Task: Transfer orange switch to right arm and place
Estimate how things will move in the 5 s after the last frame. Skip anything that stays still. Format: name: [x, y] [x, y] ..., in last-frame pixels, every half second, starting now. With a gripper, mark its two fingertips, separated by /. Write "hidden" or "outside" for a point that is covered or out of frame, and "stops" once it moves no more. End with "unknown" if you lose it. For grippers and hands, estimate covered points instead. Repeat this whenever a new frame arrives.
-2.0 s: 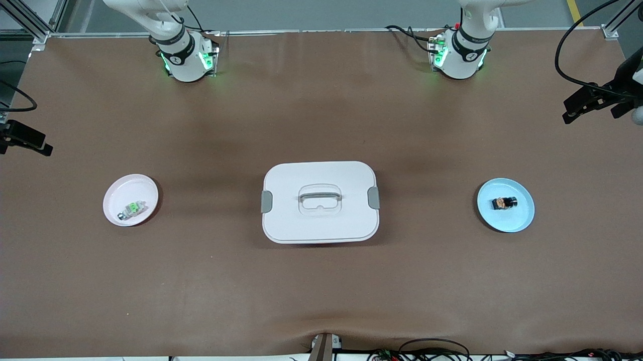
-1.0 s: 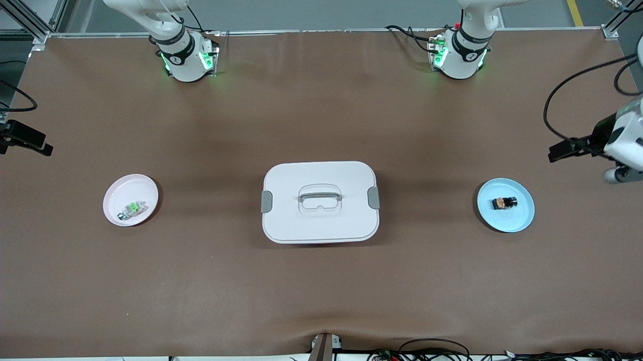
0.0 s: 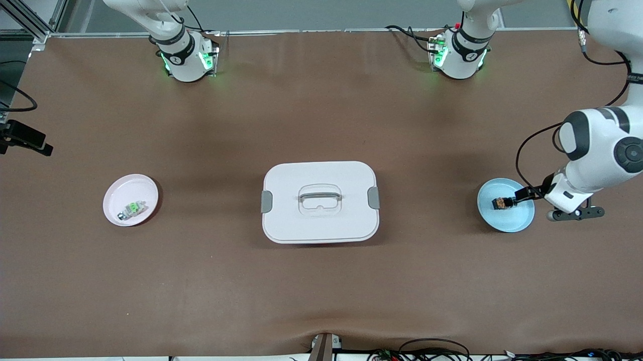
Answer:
orange and black switch: [504, 203] [504, 203] [504, 203] [504, 203] [505, 200] [503, 194] [465, 189] [403, 182] [353, 161] [329, 154] [318, 149]
robot's left gripper: [519, 200]/[548, 197] [504, 205]/[530, 203] [496, 203]/[522, 201] [492, 204]/[514, 202] [495, 203]/[514, 202] [493, 195]/[514, 192] [454, 193]/[474, 185] [392, 188]/[408, 173] [346, 171]/[358, 150] [321, 164]/[329, 140] [312, 159]/[319, 135]
robot's right gripper: [8, 148]/[50, 150] [8, 148]/[50, 150] [8, 148]/[50, 150] [8, 148]/[50, 150] [8, 148]/[50, 150] [11, 148]/[53, 150] [68, 134]/[109, 133] [143, 105]/[181, 105] [199, 103]/[235, 100] [246, 102]/[277, 103] [265, 113]/[293, 114]

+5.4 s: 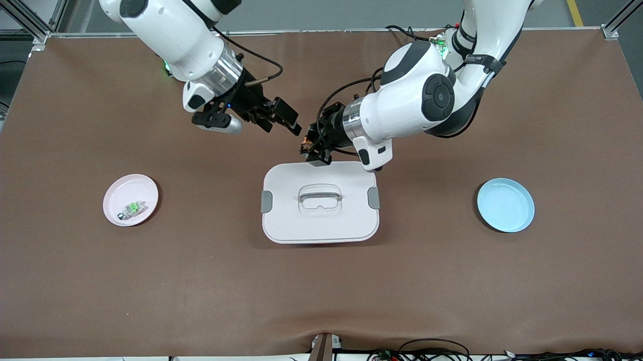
orange and black switch: [310, 145] [306, 143] [304, 142] [303, 142] [302, 141] [288, 145] [273, 149] [257, 153] [206, 162] [151, 171] [95, 180]
robot's left gripper: [304, 152]/[312, 128] [300, 149]/[308, 125] [299, 149]/[307, 125] [298, 150]/[306, 126] [298, 150]/[306, 126] [301, 158]/[311, 125] [340, 173]/[349, 140] [416, 188]/[433, 159] [539, 203]/[563, 179] [614, 185]/outside [611, 173]/outside
robot's right gripper: [273, 129]/[300, 132] [277, 135]/[304, 138] [291, 130]/[319, 131] [304, 131]/[317, 131] [305, 131]/[316, 132] [305, 132]/[317, 133] [299, 133]/[310, 132] [251, 144]/[265, 141] [201, 154]/[215, 146] [111, 169]/[122, 157] [67, 181]/[77, 169]

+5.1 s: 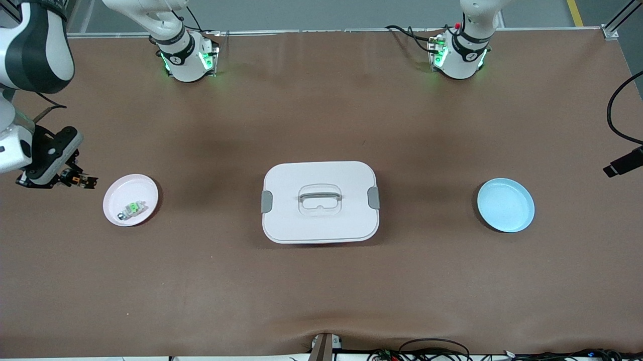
orange and black switch: [85, 182] [94, 184] [102, 186] [110, 188] [120, 190] [124, 192] [127, 193] [129, 192] [134, 183] stops
robot's left gripper: [608, 172]/outside [605, 158]/outside [573, 138]/[616, 127] [556, 130]/[596, 122] [551, 116]/[592, 111] [542, 110]/[587, 108] stops
robot's right gripper: [69, 183]/[78, 171] [76, 188]/[84, 177] [89, 187]/[96, 177] [98, 189]/[104, 179] [111, 193]/[115, 183] [115, 196]/[119, 186] [118, 196]/[122, 187] [119, 196]/[123, 187] [114, 202]/[124, 179] [109, 205]/[120, 182] [96, 204]/[112, 181]

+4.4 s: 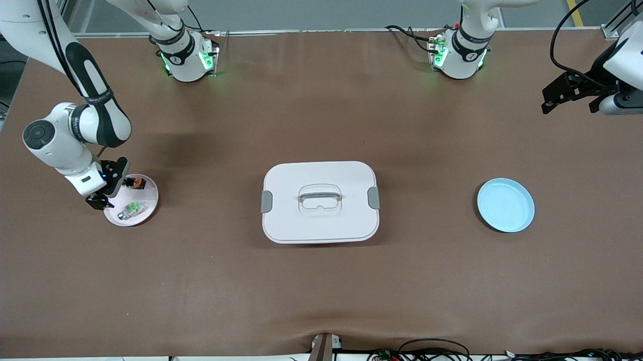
robot's right gripper: [110, 205]/[121, 181] [97, 205]/[113, 182] [88, 191]/[114, 173] [85, 183]/[115, 179] [86, 177]/[116, 178] [63, 165]/[98, 166] [33, 127]/[72, 128] [5, 112]/[48, 114] stops

